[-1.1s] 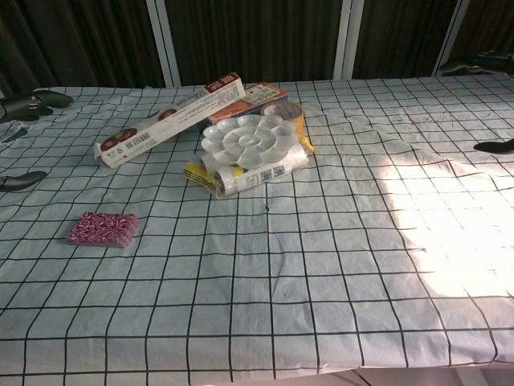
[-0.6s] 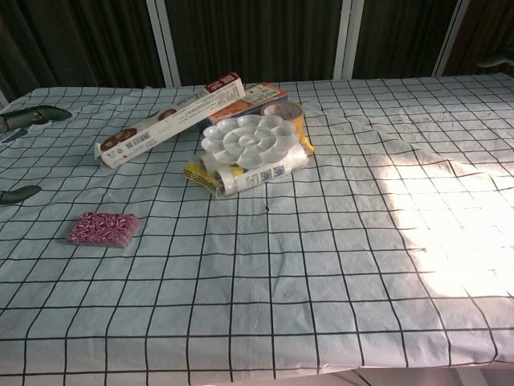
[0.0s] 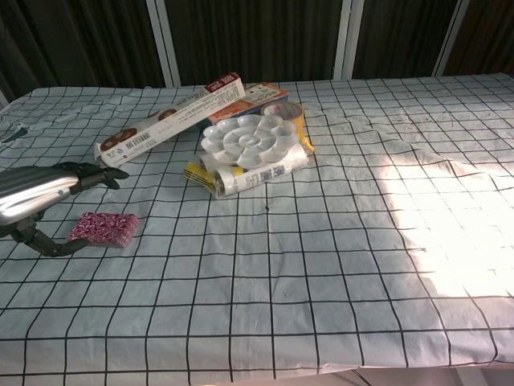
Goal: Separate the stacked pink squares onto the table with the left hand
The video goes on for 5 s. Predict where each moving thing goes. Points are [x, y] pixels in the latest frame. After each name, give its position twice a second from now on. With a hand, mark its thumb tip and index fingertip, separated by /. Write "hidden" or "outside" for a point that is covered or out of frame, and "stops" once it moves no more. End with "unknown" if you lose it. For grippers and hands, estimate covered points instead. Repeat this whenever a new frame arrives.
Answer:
pink patterned square: [103, 228] [103, 228] [102, 228] [102, 229] [102, 224] [80, 215] [34, 214] [34, 224] stops
left robot hand: [88, 241]/[129, 175] [93, 252]/[130, 201] [92, 250]/[123, 213] [94, 247]/[122, 216] [97, 241]/[122, 211] [76, 232]/[99, 201] [31, 230]/[57, 193] [39, 238]/[72, 175] [80, 239]/[117, 174] [94, 253]/[129, 199] [97, 247]/[121, 216]

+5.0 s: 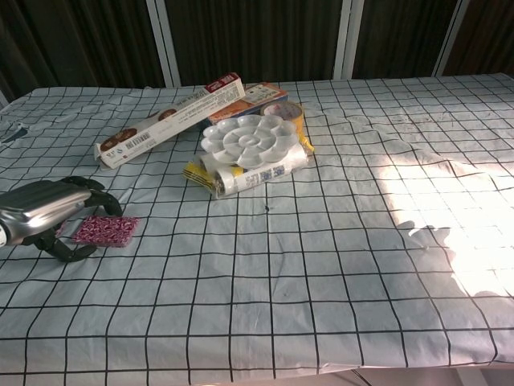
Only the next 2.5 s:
pink patterned square: [105, 230] [106, 231] [104, 227] [81, 215] [8, 223] [5, 267]
left robot hand: [97, 247]/[121, 216] [97, 247]/[121, 217] [95, 243]/[117, 211] [74, 232]/[92, 199] [0, 240]/[16, 207] [0, 283]/[18, 231]

